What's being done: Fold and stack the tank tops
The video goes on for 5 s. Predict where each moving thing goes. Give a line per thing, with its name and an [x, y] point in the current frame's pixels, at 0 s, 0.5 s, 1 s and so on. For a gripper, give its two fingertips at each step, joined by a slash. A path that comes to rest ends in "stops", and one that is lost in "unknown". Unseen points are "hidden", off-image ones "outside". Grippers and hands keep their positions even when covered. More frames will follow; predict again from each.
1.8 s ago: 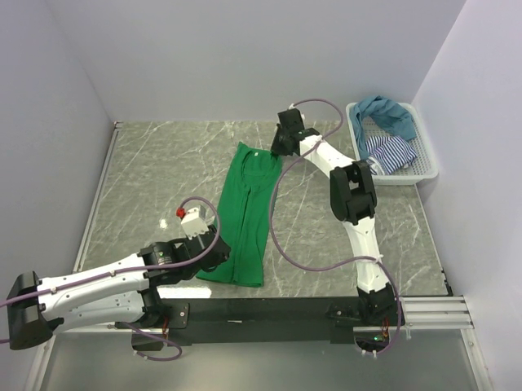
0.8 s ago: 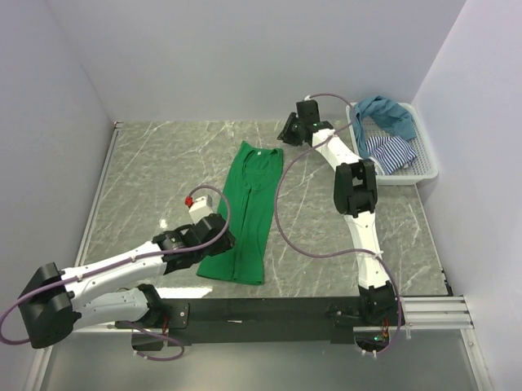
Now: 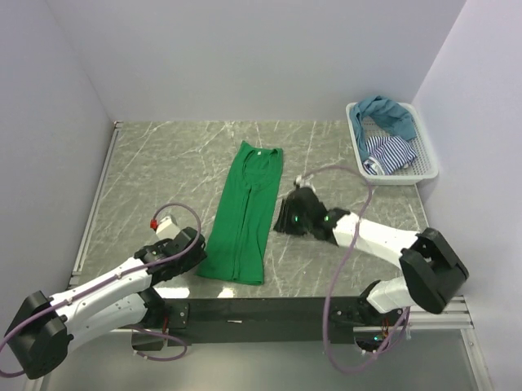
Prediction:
green tank top: [245, 217] [245, 217] [245, 217] [246, 213] [255, 198] [258, 194] [259, 194] [259, 194] [259, 194] [259, 194] [261, 199]
robot's left gripper: [191, 260]/[203, 251] [194, 259]/[205, 250] [198, 258]/[209, 250] [199, 258]/[211, 251] [212, 241]/[224, 234] [218, 251]/[231, 243] [221, 251]/[234, 244] [226, 249]/[238, 242] [228, 248]/[237, 243] [228, 249]/[236, 245] [240, 250]/[240, 250]
robot's right gripper: [275, 227]/[284, 228] [270, 209]/[283, 211] [274, 186]/[285, 188] [281, 181]/[281, 181] [282, 155]/[285, 156] [300, 174]/[313, 176] [299, 241]/[312, 243] [293, 243]/[305, 246] [288, 245]/[299, 248] [284, 244]/[292, 245] [290, 248]/[290, 248]

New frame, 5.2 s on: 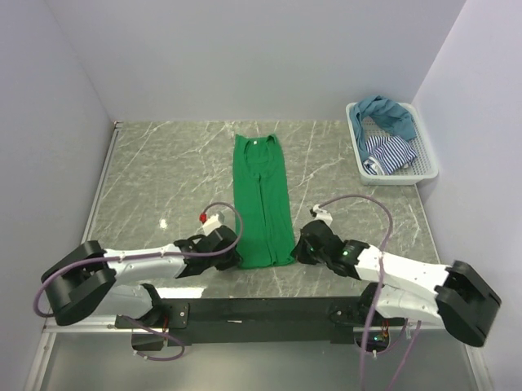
green tank top: [263, 204] [259, 221] [257, 210] [257, 201] [257, 195] [256, 191] [256, 191] [256, 191] [256, 191] [256, 191] [257, 203]
robot's left gripper: [241, 259]/[241, 259] [230, 279]/[230, 279] [233, 253]/[233, 253] [235, 225]/[235, 225] [234, 202]/[234, 202] [234, 182]/[234, 182] [219, 180]/[231, 173] [227, 213]/[232, 210] [222, 230]/[233, 224] [229, 226]/[233, 223] [231, 232]/[231, 232]
robot's right gripper: [293, 253]/[293, 253] [293, 267]/[293, 267] [284, 244]/[284, 244] [281, 217]/[281, 217] [277, 196]/[277, 196] [276, 183]/[276, 183] [278, 178]/[291, 180] [274, 203]/[285, 204] [281, 222]/[294, 223] [278, 222]/[286, 225] [284, 231]/[284, 231]

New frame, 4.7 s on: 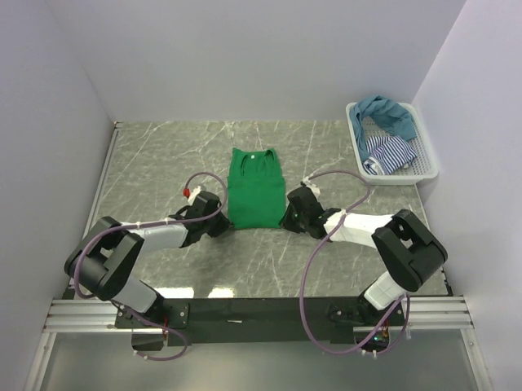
green tank top: [256, 191] [257, 214] [258, 222] [256, 211] [254, 202] [255, 203] [255, 207] [247, 220] [244, 225] [244, 225] [238, 224]
robot's left gripper: [231, 224]/[232, 224] [231, 249]/[231, 249] [229, 254]/[229, 254] [226, 201]/[226, 201] [217, 180]/[229, 171] [215, 199]/[228, 190] [220, 228]/[230, 219] [216, 235]/[225, 225] [211, 225]/[222, 216] [216, 237]/[227, 230] [222, 229]/[226, 227]
robot's right gripper: [281, 223]/[282, 224] [285, 248]/[285, 248] [287, 251]/[287, 251] [288, 202]/[288, 202] [280, 171]/[292, 174] [271, 200]/[282, 200] [276, 219]/[285, 220] [236, 253]/[245, 254] [245, 234]/[257, 233] [254, 237]/[264, 235] [253, 239]/[263, 238]

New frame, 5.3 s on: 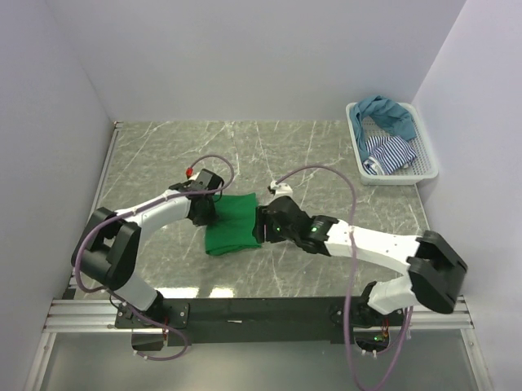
green tank top: [232, 223] [193, 223] [155, 226] [138, 223] [135, 220] stops
blue tank top: [381, 119] [381, 119] [381, 119] [381, 119] [381, 119] [381, 119] [381, 120] [381, 121] [375, 124] [363, 118] [315, 166]
robot's left gripper: [208, 223]/[209, 223] [168, 219]/[169, 219] [133, 224]/[133, 224] [113, 214]/[114, 214] [97, 211]/[113, 213] [152, 173]/[176, 164] [230, 197]/[256, 196] [238, 197]/[263, 200] [230, 201]/[254, 203] [228, 199]/[252, 201] [216, 194]/[239, 191]
robot's right gripper: [253, 233]/[270, 230] [259, 230]/[275, 228] [268, 229]/[283, 227] [274, 229]/[289, 228] [272, 228]/[287, 227] [276, 225]/[291, 225] [336, 128]/[353, 138] [354, 101]/[367, 112] [358, 115]/[358, 115] [382, 77]/[382, 77] [331, 110]/[331, 110]

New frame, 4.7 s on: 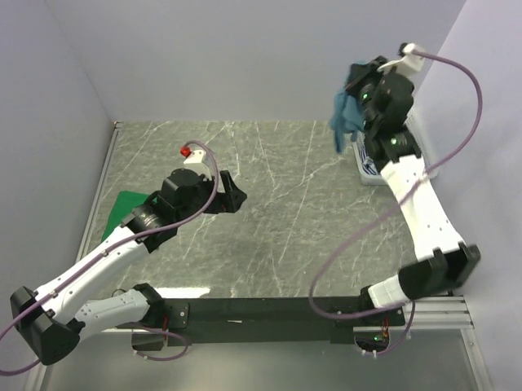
blue tank top: [351, 108] [284, 217] [291, 226] [291, 226] [291, 226] [287, 225] [279, 220] [279, 215] [282, 210] [284, 205] [285, 204]
robot's left gripper: [220, 194]/[245, 195] [216, 209]/[236, 204] [226, 238]/[245, 233] [227, 234]/[245, 229] [236, 228]/[238, 227] [235, 219]/[235, 219] [206, 179]/[206, 179] [201, 156]/[201, 156] [223, 132]/[226, 130] [226, 162]/[240, 153] [240, 239]/[260, 233]
robot's right gripper: [356, 65]/[356, 65] [319, 183]/[332, 188] [314, 222]/[325, 227] [299, 256]/[308, 259] [299, 264]/[311, 268] [314, 253]/[314, 253] [353, 208]/[353, 208] [371, 167]/[371, 167] [317, 127]/[323, 129] [328, 175]/[343, 181] [336, 226]/[348, 232]

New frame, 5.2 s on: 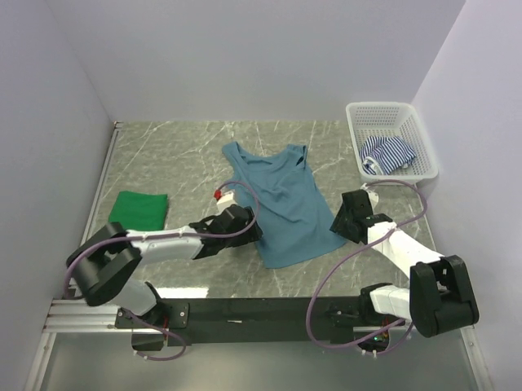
blue tank top: [285, 204] [280, 202] [272, 191] [279, 191] [280, 191] [281, 191] [281, 191] [280, 185] [274, 201] stops
robot's left gripper: [242, 237]/[261, 232] [244, 216]/[244, 216] [237, 166]/[237, 166] [241, 192]/[248, 190] [235, 220]/[243, 216] [243, 215]/[250, 209] [242, 211]/[242, 211] [218, 190]/[218, 190] [215, 226]/[219, 224] [213, 226]/[220, 223] [212, 224]/[221, 220]
robot's right gripper: [335, 229]/[347, 235] [330, 230]/[330, 230] [320, 195]/[320, 195] [338, 197]/[338, 197] [341, 197]/[341, 197] [345, 196]/[345, 196] [345, 197]/[345, 197] [350, 191]/[350, 191] [345, 215]/[349, 219] [343, 224]/[350, 229] [331, 234]/[338, 238]

